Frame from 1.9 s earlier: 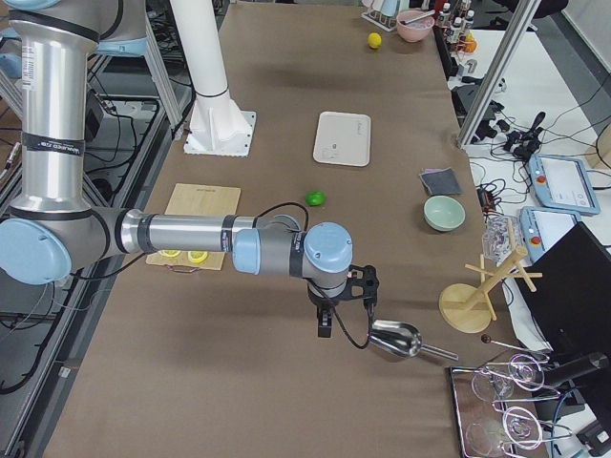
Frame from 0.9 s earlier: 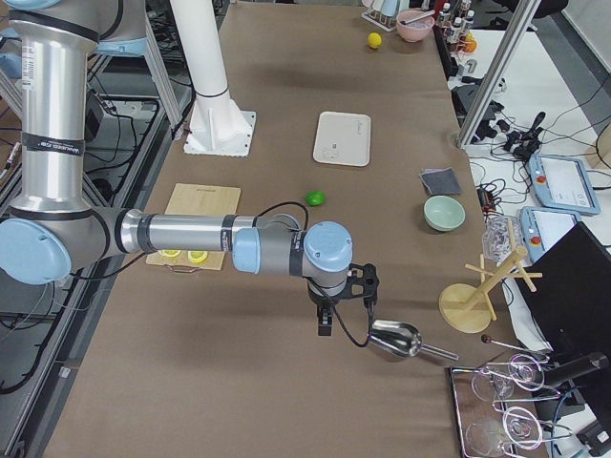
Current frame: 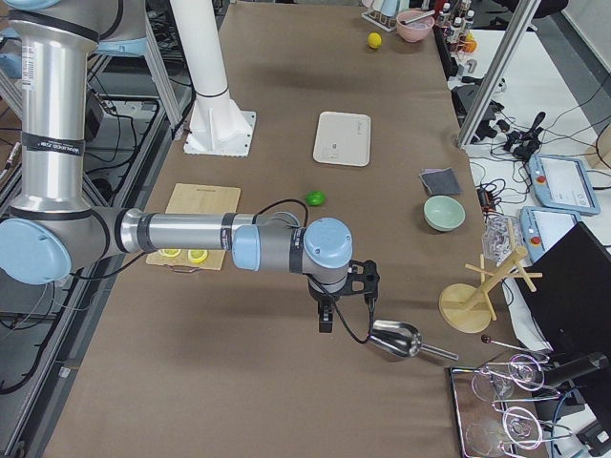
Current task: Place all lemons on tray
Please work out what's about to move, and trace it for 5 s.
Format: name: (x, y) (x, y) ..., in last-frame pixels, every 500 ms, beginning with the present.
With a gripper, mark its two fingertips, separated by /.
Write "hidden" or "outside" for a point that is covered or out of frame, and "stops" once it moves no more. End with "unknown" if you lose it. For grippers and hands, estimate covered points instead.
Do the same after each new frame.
robot's left gripper: outside outside outside outside outside outside outside/(355, 5) (371, 16)/(360, 23) (380, 21)/(368, 28) (382, 22)/(370, 30) (379, 28)/(367, 35)
robot's right gripper: (326, 288)/(326, 323) (326, 287)/(326, 322) (325, 290)/(325, 325) (326, 291)/(326, 326) (324, 290)/(324, 325) (322, 285)/(321, 320) (321, 282)/(319, 316) (326, 271)/(322, 305) stops

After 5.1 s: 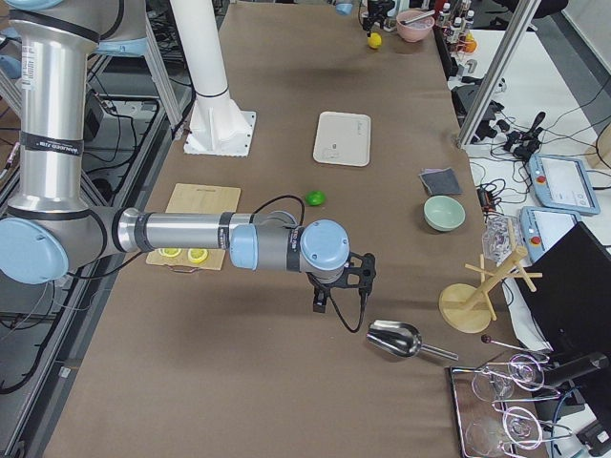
yellow lemon: (374, 40) (374, 40) (374, 40) (374, 40) (375, 40) (378, 38) (382, 34) (386, 27) (386, 34) (381, 51) (377, 63)
robot's left gripper: (378, 29)/(366, 37) (376, 34)/(364, 41) (379, 35)/(367, 42) (378, 35)/(366, 42) (375, 35)/(365, 42) (375, 38)/(368, 44) (381, 30)/(375, 35) (384, 24)/(379, 29) (384, 28)/(381, 33) (380, 43)/(378, 47) (374, 62)/(371, 67)
robot's right gripper: (327, 266)/(322, 301) (338, 254)/(331, 287) (346, 242)/(339, 274) (349, 230)/(341, 261) (350, 226)/(343, 257) (355, 219)/(347, 249) (360, 199)/(355, 227) (358, 183)/(360, 208) (338, 180)/(343, 201) (320, 179)/(327, 199) (314, 187)/(321, 206)

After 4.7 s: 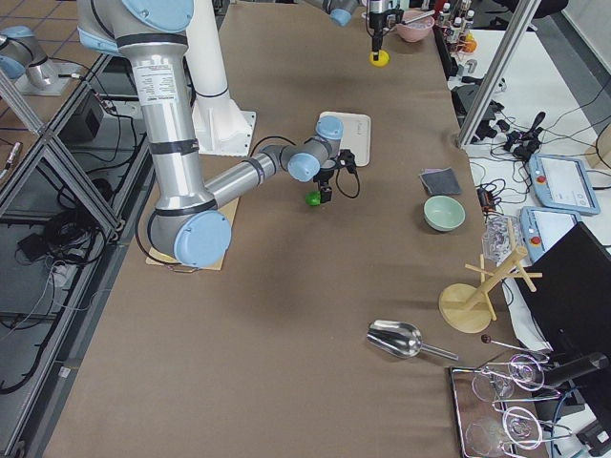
yellow lemon: (379, 58) (375, 67) (370, 77) hidden hidden hidden hidden (343, 129) hidden hidden hidden
green lemon: (315, 198) (319, 192) (322, 187) (330, 172) (340, 156) (347, 142) (342, 144) stops
robot's left gripper: (377, 54)/(374, 59) (372, 65)/(370, 70) (368, 74)/(366, 79) (358, 90)/(357, 95) (346, 107)/(345, 113) (342, 116)/(341, 122) (345, 110)/(344, 118) (356, 101)/(353, 109) (361, 92)/(356, 100) (376, 64)/(370, 72) (383, 37)/(377, 46)
robot's right gripper: (316, 183)/(323, 202) (314, 189)/(320, 207) (322, 184)/(325, 195) (338, 160)/(339, 172) (347, 146)/(347, 157) (350, 138)/(350, 150) (344, 140)/(344, 152) (342, 144)/(343, 156) (349, 129)/(348, 149) (369, 146)/(369, 166) (382, 191)/(387, 214)

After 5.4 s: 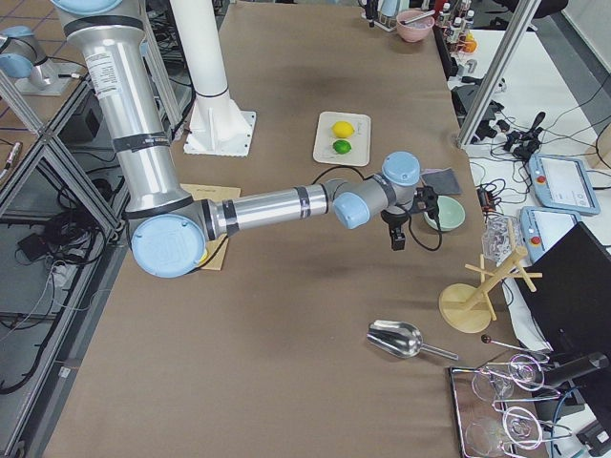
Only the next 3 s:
robot's left gripper: (373, 19)/(369, 27) outside outside outside stops
robot's right gripper: (389, 221)/(395, 248) (377, 270)/(386, 300) (334, 302)/(341, 336) (319, 295)/(324, 329) stops

